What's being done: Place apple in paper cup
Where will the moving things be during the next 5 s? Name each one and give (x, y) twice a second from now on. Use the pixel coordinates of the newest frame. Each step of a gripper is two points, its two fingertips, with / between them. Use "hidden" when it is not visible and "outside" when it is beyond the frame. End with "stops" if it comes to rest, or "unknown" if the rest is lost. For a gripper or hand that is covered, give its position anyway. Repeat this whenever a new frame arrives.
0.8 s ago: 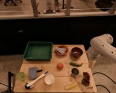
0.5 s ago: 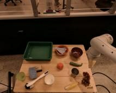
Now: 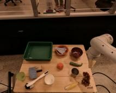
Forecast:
robot's right gripper: (90, 67)/(87, 54) (90, 67)/(87, 54) (89, 67)/(84, 54) (88, 66)/(81, 54) (86, 66)/(78, 54) (85, 65)/(75, 54) (82, 63)/(72, 54) (80, 63)/(69, 53) (78, 62)/(67, 54) (75, 61)/(64, 54) (74, 62)/(63, 55)

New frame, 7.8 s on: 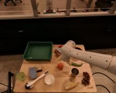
robot's right gripper: (70, 66)/(58, 62) (69, 67)/(58, 63) (69, 67)/(57, 64) (68, 67)/(57, 64) (67, 68)/(56, 65) (64, 68)/(57, 67) (61, 67)/(60, 67) (61, 66)/(60, 66) (62, 67)/(61, 67) (62, 67)/(62, 67) (61, 67)/(60, 67)

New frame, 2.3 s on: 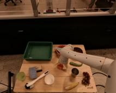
red apple: (60, 66) (60, 66) (60, 67) (60, 67) (60, 67) (60, 68) (60, 68) (60, 68) (59, 69) (59, 70) (58, 72)
robot's right gripper: (66, 68)/(56, 66) (62, 68)/(59, 67) (61, 67)/(60, 66) (62, 66)/(61, 66) (62, 67)/(61, 67) (62, 67)/(61, 67) (60, 67)/(60, 67) (59, 68)/(58, 68) (58, 70)/(57, 70) (57, 72)/(56, 72) (56, 74)/(55, 74)

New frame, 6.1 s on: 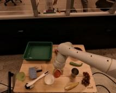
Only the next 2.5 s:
red apple: (57, 74) (55, 75) (50, 77) (49, 77) (48, 78) (49, 79)
robot's right gripper: (58, 76)/(52, 75) (53, 76)/(52, 76) (49, 79)/(47, 79) (51, 79)/(42, 80) (54, 78)/(39, 80) (54, 77)/(39, 80)

